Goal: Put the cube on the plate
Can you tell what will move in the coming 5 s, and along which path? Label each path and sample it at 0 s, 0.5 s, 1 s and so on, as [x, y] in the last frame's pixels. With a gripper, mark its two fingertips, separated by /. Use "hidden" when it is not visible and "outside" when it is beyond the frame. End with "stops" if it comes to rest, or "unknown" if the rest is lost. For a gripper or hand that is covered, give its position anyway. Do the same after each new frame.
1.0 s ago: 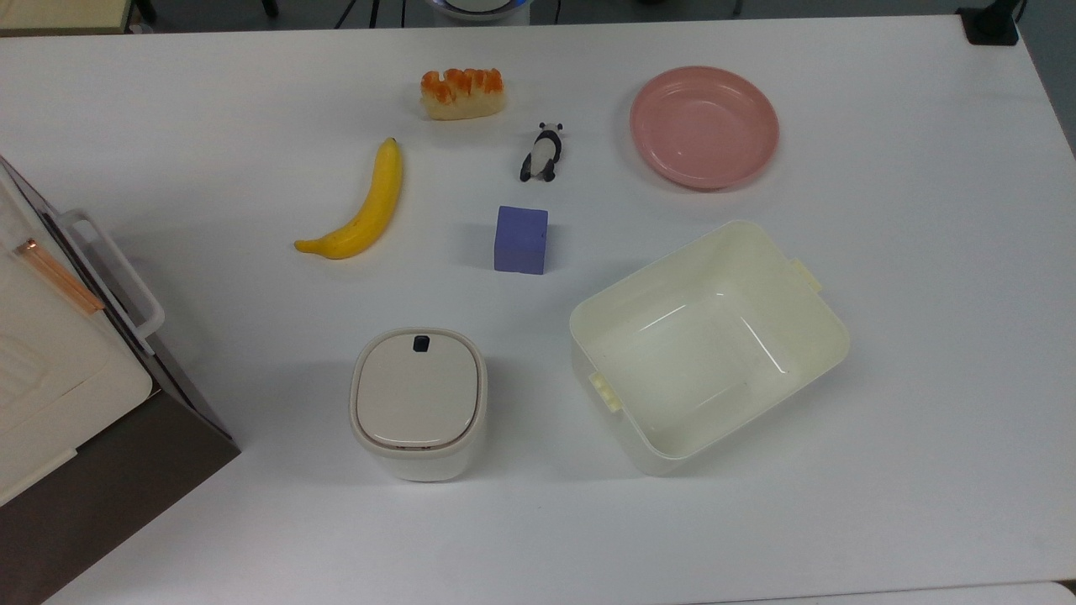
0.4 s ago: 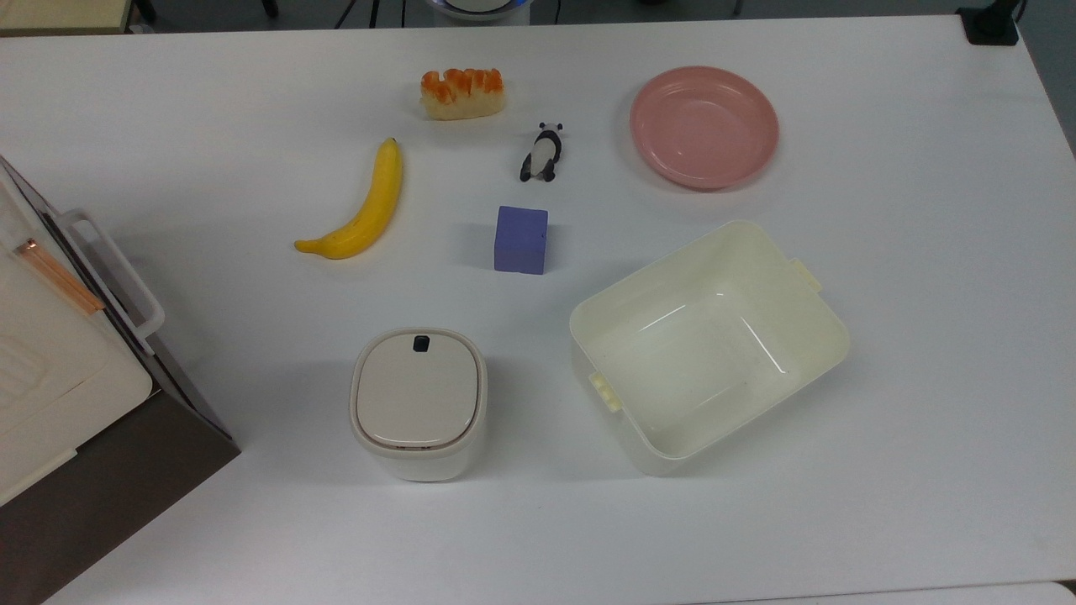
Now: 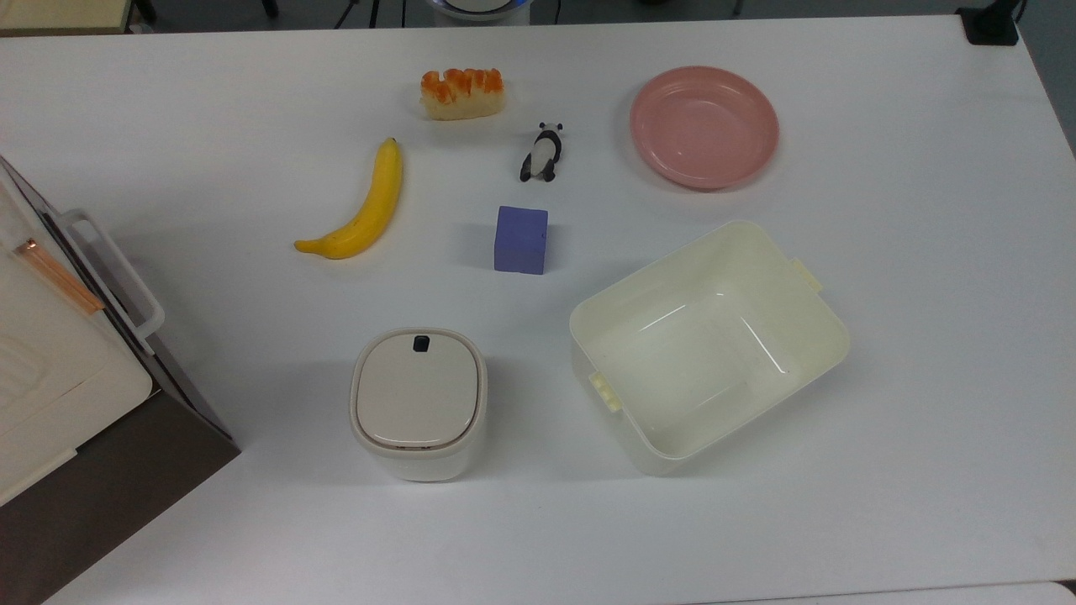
purple cube: [521, 240] [521, 240] [521, 240] [521, 240] [521, 240] [521, 240] [521, 240] [525, 237] [633, 172] [713, 109] [700, 114]
gripper: outside/[353, 3] [323, 23]/[419, 24] [388, 57]/[480, 58] [453, 113]/[537, 115] [473, 154]/[552, 158] [480, 204]/[554, 210] [496, 238]/[558, 244] [504, 236]/[548, 238] [608, 176]/[647, 167] [700, 111]/[730, 93] [691, 100]/[739, 72]

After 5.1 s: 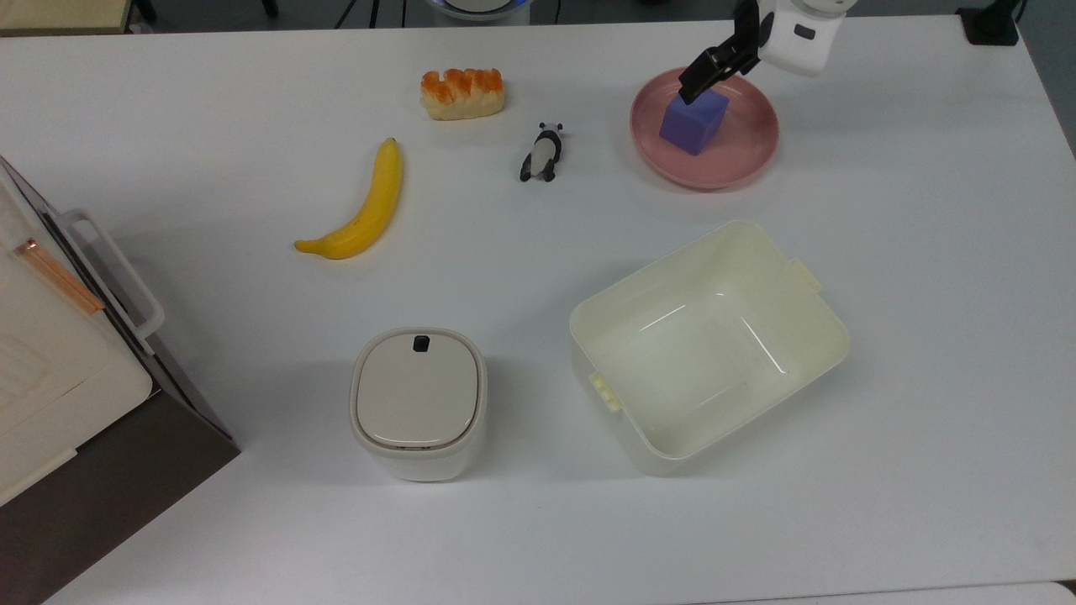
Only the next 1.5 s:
gripper: [689, 97]/[738, 70] [560, 131]/[637, 122] [382, 71]/[474, 85] [360, 41]/[453, 58]

